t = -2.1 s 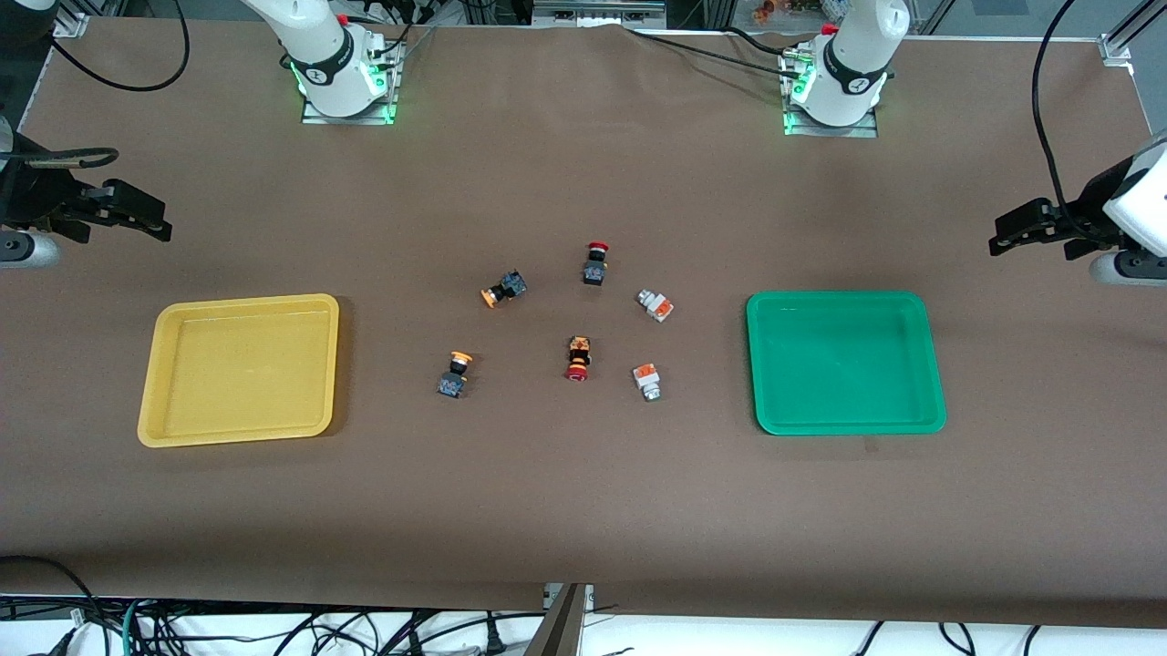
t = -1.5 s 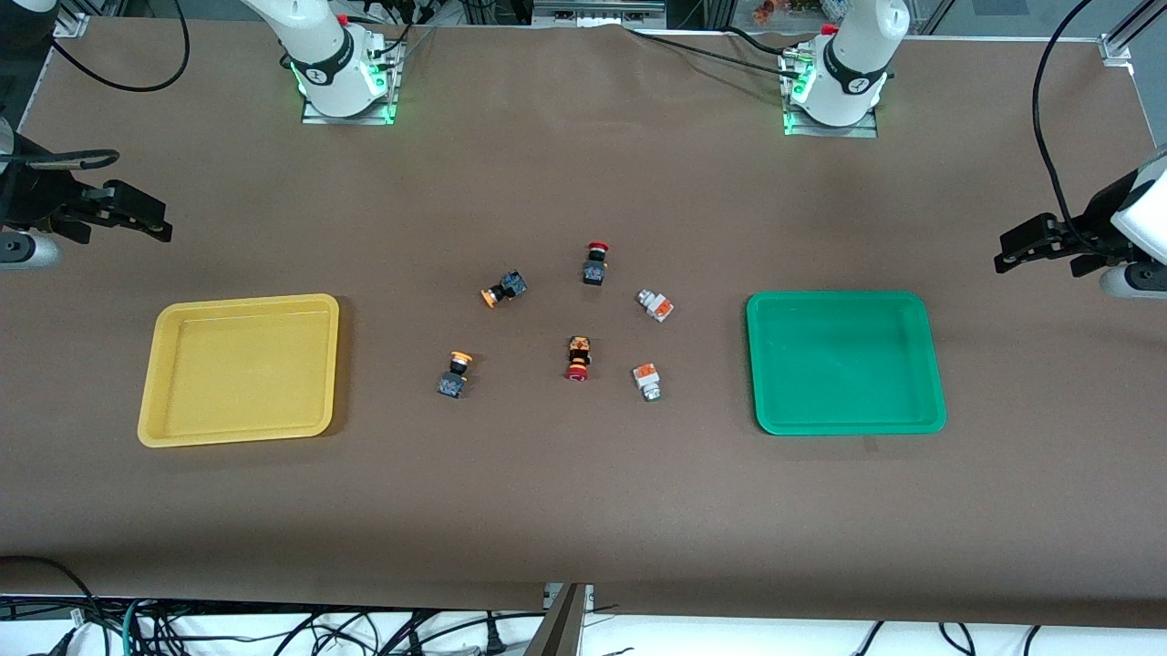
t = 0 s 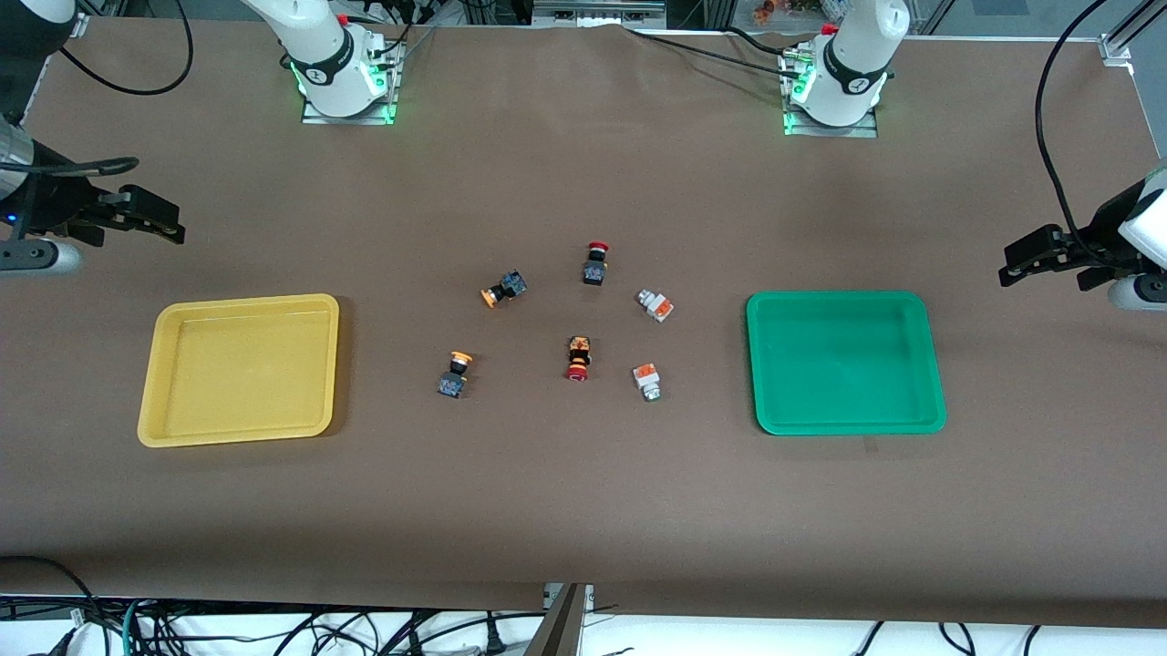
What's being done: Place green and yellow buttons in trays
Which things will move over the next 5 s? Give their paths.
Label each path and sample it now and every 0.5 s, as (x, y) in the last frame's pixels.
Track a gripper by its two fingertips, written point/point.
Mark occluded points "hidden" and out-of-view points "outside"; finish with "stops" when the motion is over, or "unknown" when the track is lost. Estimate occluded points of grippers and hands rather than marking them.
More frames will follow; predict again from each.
yellow-capped black button: (503, 290) (503, 290) (503, 290) (503, 290) (503, 290) (503, 290) (438, 307) (323, 337) (227, 363) (246, 364) (246, 364)
robot's left gripper: (1000, 281)/(1073, 284) (1000, 282)/(1072, 286) (998, 283)/(1071, 286) (995, 285)/(1067, 288) (976, 304)/(1046, 309) (875, 360)/(938, 371) (856, 371)/(918, 379) (835, 371)/(894, 372) (739, 357)/(796, 362) (679, 360)/(732, 354) (636, 360)/(686, 348)
robot's right gripper: (106, 240)/(179, 238) (173, 280)/(238, 276) (388, 318)/(444, 329) (458, 289)/(500, 314) (481, 273)/(517, 302) (497, 280)/(522, 302) (503, 291)/(516, 301) (314, 329)/(333, 335) (222, 354)/(242, 354) (248, 370)/(292, 368) (345, 371)/(394, 378)

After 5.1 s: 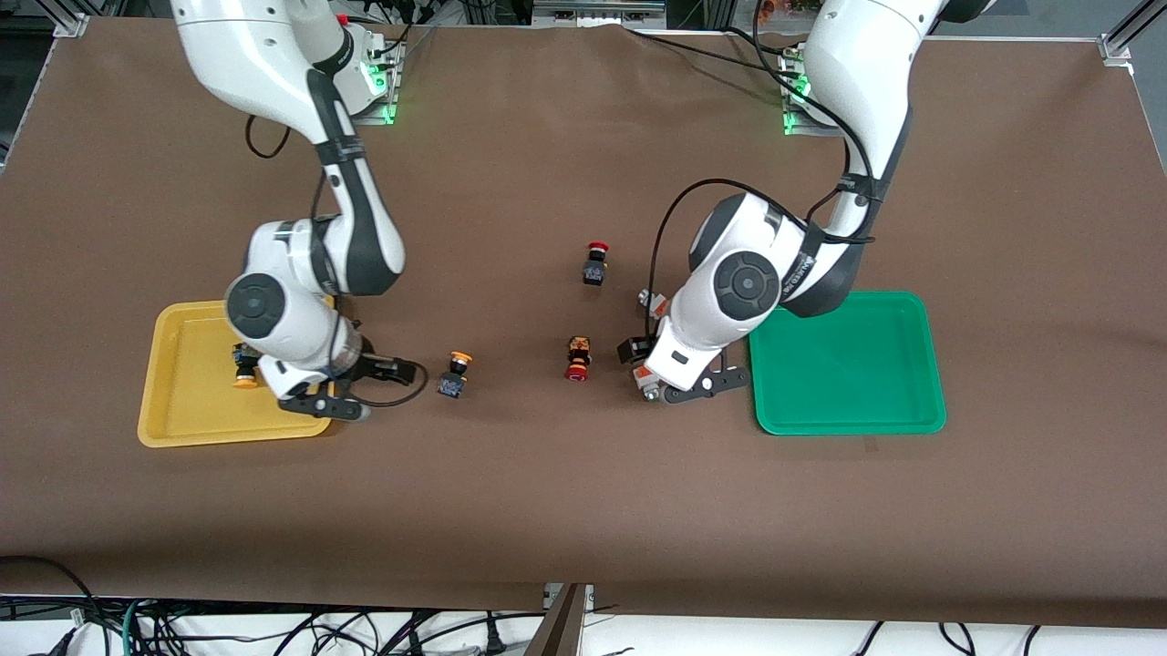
yellow-capped black button: (454, 374) (456, 374) (457, 374) (417, 373) (346, 371) (275, 370) stops
robot's left gripper: (632, 358)/(681, 346) (609, 359)/(656, 342) (589, 358)/(634, 342) (622, 379)/(668, 366) (631, 378)/(668, 369) (643, 379)/(663, 375) (734, 375)/(758, 374) (832, 342)/(854, 342) (839, 337)/(859, 338) (840, 340)/(863, 341) (810, 335)/(858, 336)
robot's right gripper: (357, 374)/(406, 381) (415, 384)/(460, 396) (438, 386)/(470, 395) (406, 389)/(427, 392) (265, 388)/(288, 386) (249, 384)/(292, 380) (229, 358)/(286, 353) (196, 307)/(259, 309) (116, 230)/(185, 231) (88, 221)/(161, 223) (89, 223)/(163, 225)

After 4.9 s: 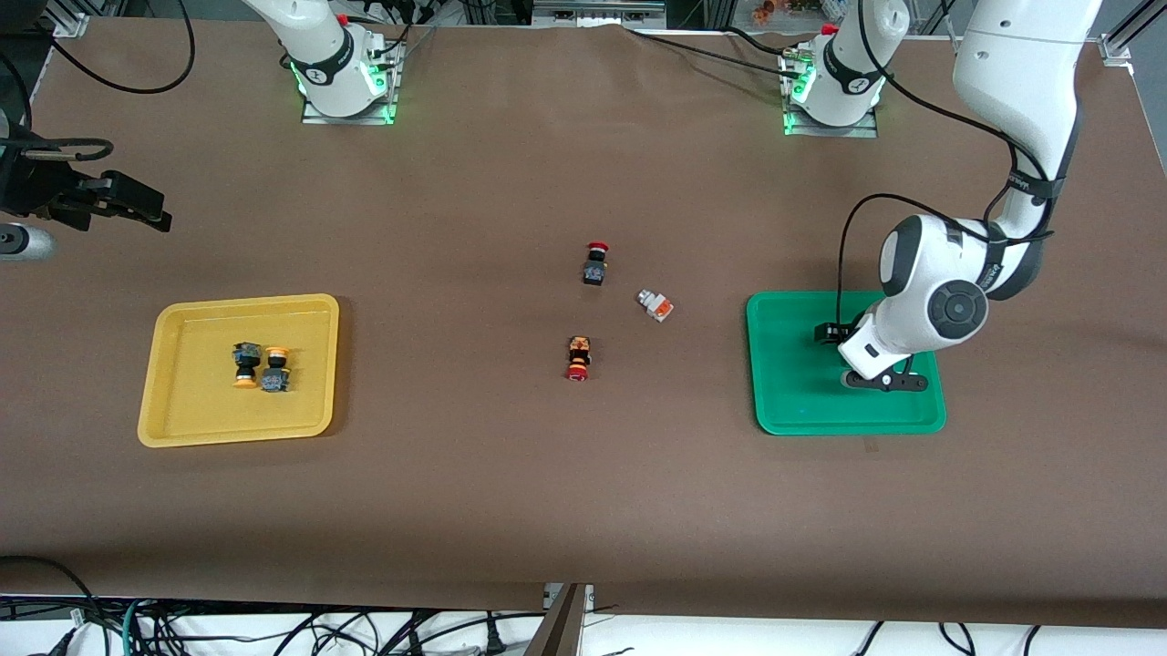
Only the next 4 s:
white and orange button: (655, 304) (655, 304) (655, 304) (655, 304) (655, 304) (715, 327) (788, 344) (800, 350) (802, 355)
robot's left gripper: (823, 339)/(864, 342) (748, 320)/(795, 309) (637, 310)/(678, 290) (641, 324)/(681, 308) (646, 319)/(667, 311) (704, 347)/(728, 343) (780, 361)/(805, 360) (782, 371)/(830, 369) (858, 338)/(925, 337)

